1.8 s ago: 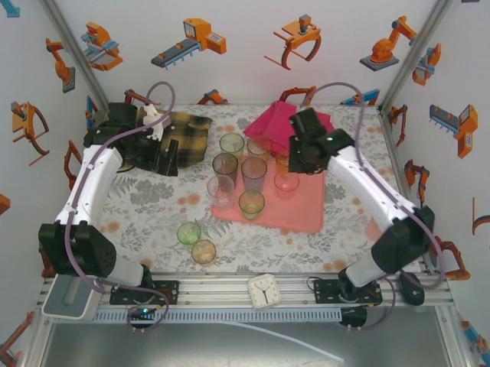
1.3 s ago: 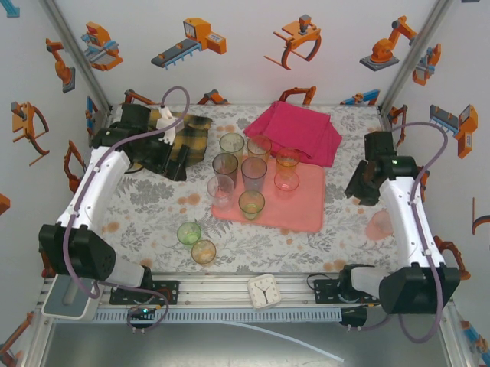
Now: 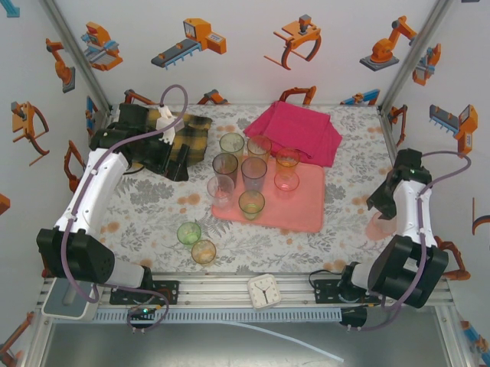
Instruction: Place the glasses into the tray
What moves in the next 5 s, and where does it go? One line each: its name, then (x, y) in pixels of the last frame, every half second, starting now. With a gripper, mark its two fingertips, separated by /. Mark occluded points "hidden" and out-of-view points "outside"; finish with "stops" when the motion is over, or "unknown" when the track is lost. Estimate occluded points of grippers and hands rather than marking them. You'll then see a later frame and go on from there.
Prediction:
pink translucent glass: (380, 226) (380, 226) (380, 226) (380, 226) (378, 220) (362, 204) (324, 199) (296, 202) (285, 208) (283, 211) (282, 212)
robot's left gripper: (168, 155)/(190, 165) (168, 155)/(190, 165) (168, 155)/(190, 165) (168, 155)/(190, 165) (168, 155)/(190, 165) (165, 154)/(188, 163) (160, 153)/(183, 159) stops
robot's right gripper: (380, 202)/(389, 209) (380, 205)/(385, 209) (380, 207)/(381, 208) (380, 207)/(382, 208) (381, 205)/(383, 206) (358, 184)/(360, 184) (306, 184)/(308, 184) (279, 191)/(281, 191) (270, 196)/(272, 195) (271, 202)/(272, 202) (269, 202)/(270, 201)

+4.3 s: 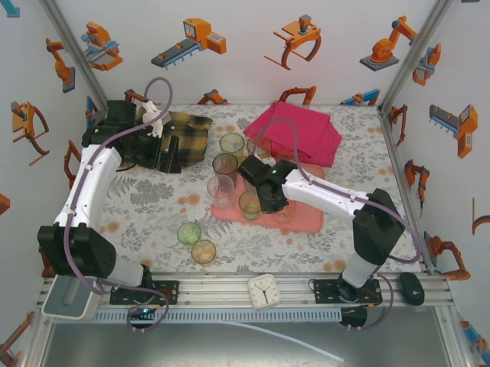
robot's left gripper: (158, 152)/(181, 157) (158, 151)/(181, 157) (158, 151)/(181, 157) (158, 151)/(181, 157) (158, 152)/(181, 157) (157, 152)/(180, 158) (147, 159)/(172, 166) (145, 166)/(169, 173) (146, 172)/(170, 178) (147, 169)/(171, 175) (146, 168)/(170, 174)
robot's right gripper: (270, 199)/(272, 199) (269, 201)/(271, 201) (267, 202)/(272, 201) (267, 203)/(274, 201) (268, 201)/(276, 199) (262, 188)/(272, 186) (258, 176)/(268, 172) (255, 176)/(265, 172) (256, 176)/(266, 173) (314, 163)/(322, 165) (319, 175)/(325, 178)

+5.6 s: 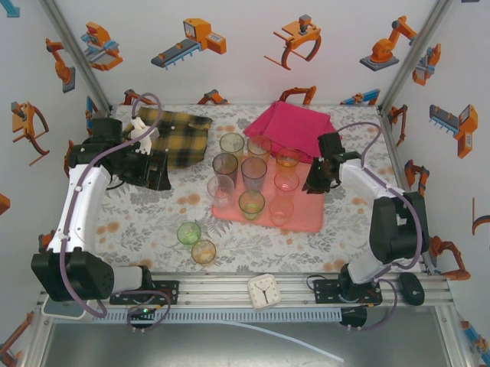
robot's right gripper: (309, 180)/(314, 182) (304, 181)/(309, 184) (300, 183)/(306, 185) (311, 178)/(318, 181) (262, 187)/(272, 185) (214, 223)/(224, 217) (204, 233)/(214, 226) (204, 239)/(212, 233) (205, 241)/(212, 235) stops

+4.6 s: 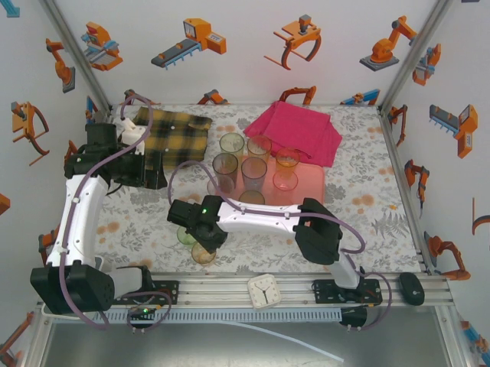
small amber glass: (204, 252) (206, 255) (206, 253) (212, 242) (243, 206) (273, 185) (306, 175) (317, 171) stops
robot's right gripper: (206, 241)/(211, 236) (208, 239)/(209, 238) (208, 236)/(208, 236) (208, 230)/(208, 230) (230, 199)/(230, 199) (305, 163)/(306, 163) (337, 165)/(339, 165) (333, 161)/(334, 162) (328, 160)/(330, 160) stops

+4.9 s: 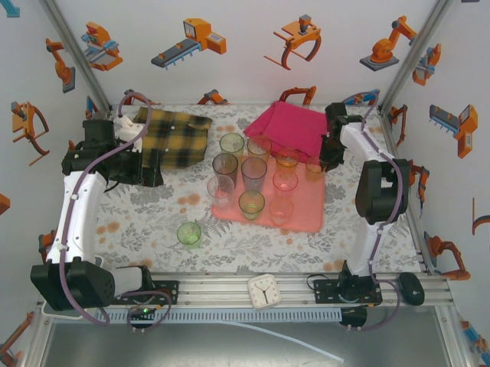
robot's left gripper: (135, 165)/(161, 169) (134, 166)/(161, 169) (134, 166)/(161, 169) (133, 165)/(160, 169) (129, 167)/(156, 168) (111, 169)/(139, 164) (111, 169)/(139, 164) (109, 169)/(138, 164) stops
robot's right gripper: (326, 160)/(330, 161) (324, 160)/(331, 161) (326, 154)/(335, 155) (325, 139)/(335, 140) (241, 176)/(251, 171) (203, 207)/(211, 200) (189, 219)/(196, 212) stops

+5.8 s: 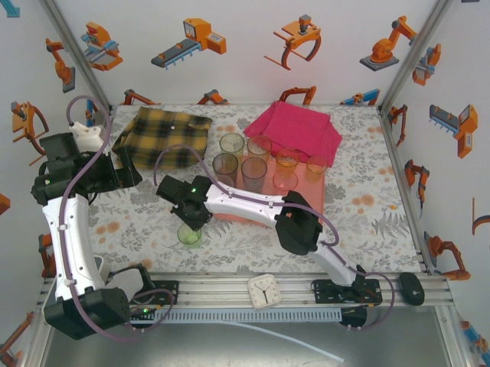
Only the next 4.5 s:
small green glass: (190, 235) (190, 234) (189, 233) (191, 233) (191, 232) (188, 219) (227, 170) (285, 166) (319, 172) (320, 180)
robot's left gripper: (105, 170)/(134, 165) (104, 170)/(133, 165) (97, 170)/(128, 164) (96, 169)/(127, 163) (95, 168)/(125, 161) (97, 168)/(127, 161) (106, 167)/(134, 162) (116, 166)/(143, 164) (122, 166)/(148, 165) (124, 166)/(150, 165)
robot's right gripper: (190, 219)/(192, 217) (191, 218)/(192, 217) (191, 216)/(191, 216) (192, 216)/(192, 215) (192, 214)/(193, 214) (189, 200)/(189, 200) (231, 155)/(232, 154) (294, 151)/(295, 151) (333, 162)/(334, 162) (334, 170)/(335, 170)

